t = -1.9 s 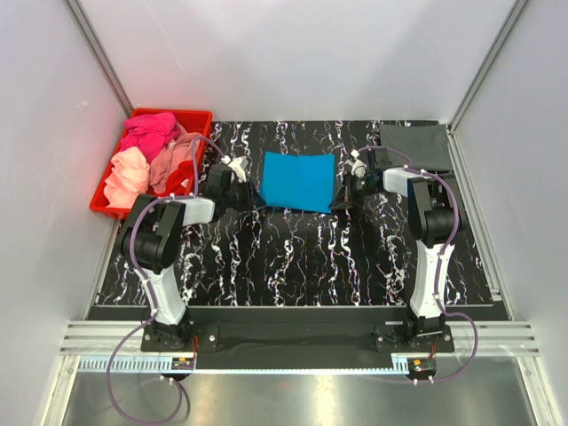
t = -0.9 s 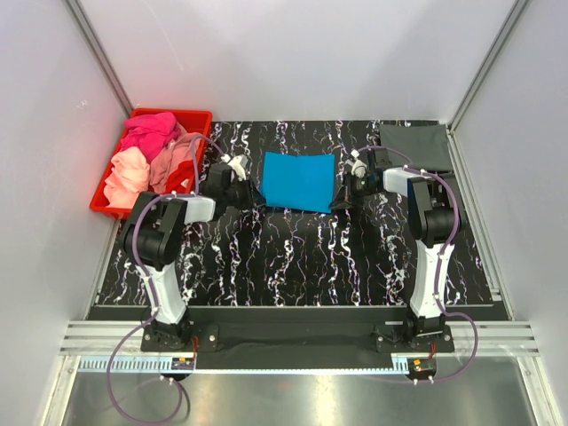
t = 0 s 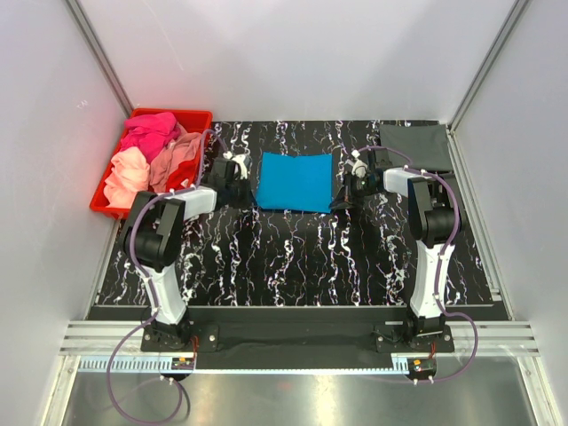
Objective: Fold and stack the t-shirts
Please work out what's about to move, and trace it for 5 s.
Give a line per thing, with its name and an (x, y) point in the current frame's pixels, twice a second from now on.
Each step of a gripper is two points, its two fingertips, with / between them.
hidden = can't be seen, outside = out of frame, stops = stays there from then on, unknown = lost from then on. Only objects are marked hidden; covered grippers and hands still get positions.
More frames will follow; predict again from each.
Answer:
robot's left gripper: (255, 203)/(255, 203) (244, 191)/(254, 191) (274, 159)/(281, 158) (270, 155)/(277, 153) (268, 155)/(275, 152) (262, 149)/(271, 145) (271, 156)/(283, 155) (257, 192)/(270, 189) (248, 169)/(261, 167) stops
robot's right gripper: (331, 207)/(331, 207) (334, 204)/(338, 206) (328, 162)/(328, 162) (325, 166)/(326, 166) (324, 156)/(326, 159) (323, 156)/(328, 162) (327, 150)/(336, 155) (329, 158)/(338, 164) (329, 157)/(338, 163) (327, 157)/(337, 163) (324, 159)/(333, 165)

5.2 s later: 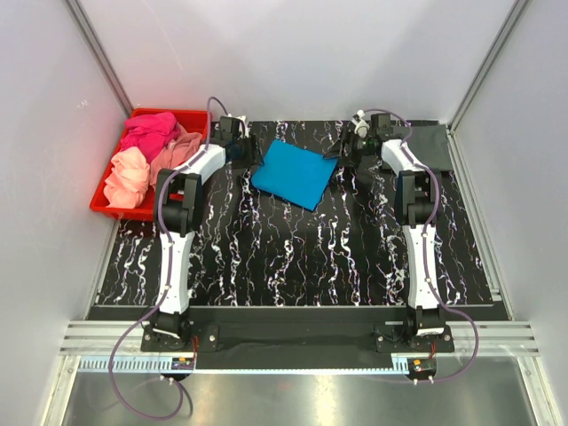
blue folded t-shirt: (295, 174) (295, 174) (296, 175) (331, 169) (364, 165) (377, 170) (384, 173) (384, 173) (372, 181) (359, 189) (358, 190)
robot's left gripper: (251, 166)/(263, 164) (252, 166)/(264, 163) (248, 170)/(261, 167) (241, 164)/(256, 161) (250, 175)/(263, 172) (253, 174)/(266, 170) (255, 180)/(268, 176) (254, 181)/(268, 177) (239, 186)/(253, 182) (239, 189)/(253, 184) (244, 188)/(257, 183)
robot's right gripper: (324, 160)/(333, 166) (325, 165)/(330, 168) (331, 171)/(331, 171) (365, 151)/(365, 151) (398, 148)/(398, 148) (411, 139)/(411, 139) (402, 139)/(417, 139) (371, 157)/(379, 160) (343, 188)/(352, 191) (318, 203)/(326, 205) (330, 195)/(340, 196)

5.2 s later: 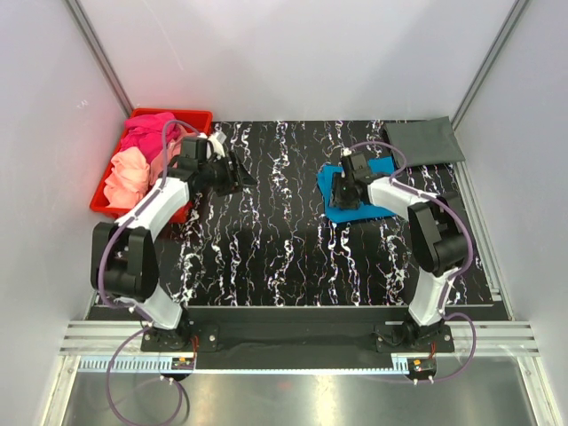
blue folded t-shirt: (358, 190) (345, 201) (332, 211) (324, 217) (324, 217) (324, 217) (324, 217) (323, 216) (318, 209) (309, 204) (310, 205)
robot's left gripper: (243, 189)/(256, 183) (251, 183)/(262, 180) (281, 181)/(292, 182) (288, 186)/(299, 188) (290, 185)/(301, 187) (294, 182)/(303, 184) (294, 184)/(303, 186) (299, 185)/(299, 185) (288, 170)/(288, 170) (266, 176)/(276, 175) (269, 163)/(285, 163)
robot's right gripper: (330, 206)/(339, 207) (290, 222)/(300, 222) (339, 182)/(352, 183) (355, 197)/(366, 200) (359, 196)/(367, 199) (358, 194)/(364, 195) (358, 193)/(363, 195) (359, 190)/(359, 190) (355, 182)/(355, 182) (347, 178)/(352, 181) (341, 181)/(348, 184)

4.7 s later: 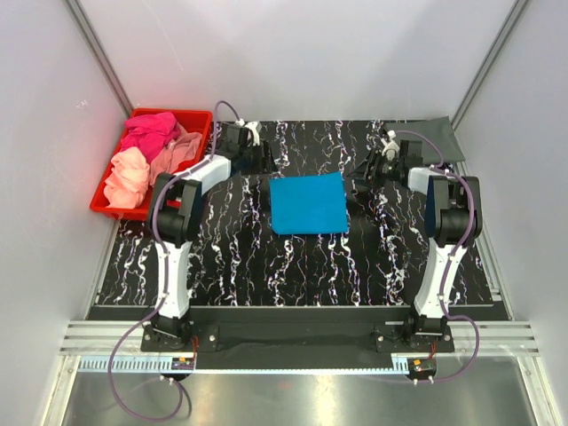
blue folded t-shirt: (309, 204) (310, 206) (311, 207) (311, 208) (311, 208) (312, 208) (322, 201) (350, 182) (382, 161) (398, 142) (416, 126)
robot's left gripper: (262, 171)/(277, 169) (278, 175)/(293, 175) (274, 200)/(289, 199) (272, 193)/(288, 193) (277, 201)/(293, 200) (278, 203)/(293, 202) (270, 192)/(287, 191) (253, 197)/(271, 200) (256, 199)/(274, 202) (261, 200)/(278, 203) (262, 200)/(278, 203)
robot's right gripper: (348, 177)/(354, 181) (337, 193)/(343, 196) (345, 194)/(355, 198) (337, 187)/(352, 193) (335, 188)/(348, 194) (338, 192)/(345, 195) (352, 189)/(352, 189) (375, 163)/(375, 163) (399, 140)/(399, 140) (414, 125)/(414, 125) (439, 92)/(439, 92)

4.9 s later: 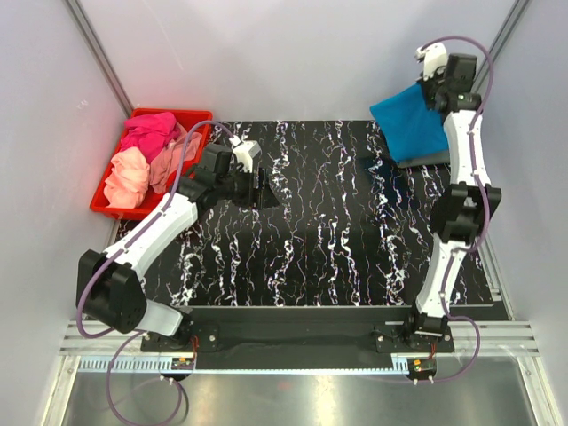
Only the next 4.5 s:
blue folded t-shirt: (412, 124) (427, 132) (417, 117) (411, 126) (405, 141) (415, 136) (419, 139) (422, 146) stops
robot's left gripper: (262, 200)/(278, 203) (262, 202)/(279, 205) (262, 202)/(279, 205) (262, 202)/(279, 205) (262, 202)/(279, 205) (263, 203)/(279, 206) (264, 204)/(280, 206) (266, 202)/(283, 205) (258, 165)/(277, 172) (237, 183)/(260, 191)
robot's right gripper: (430, 95)/(430, 95) (438, 114)/(438, 114) (433, 92)/(433, 92) (423, 103)/(423, 103) (416, 118)/(416, 118) (429, 111)/(429, 111) (440, 112)/(449, 110) (443, 112)/(471, 110) (408, 93)/(439, 99) (378, 173)/(400, 183)

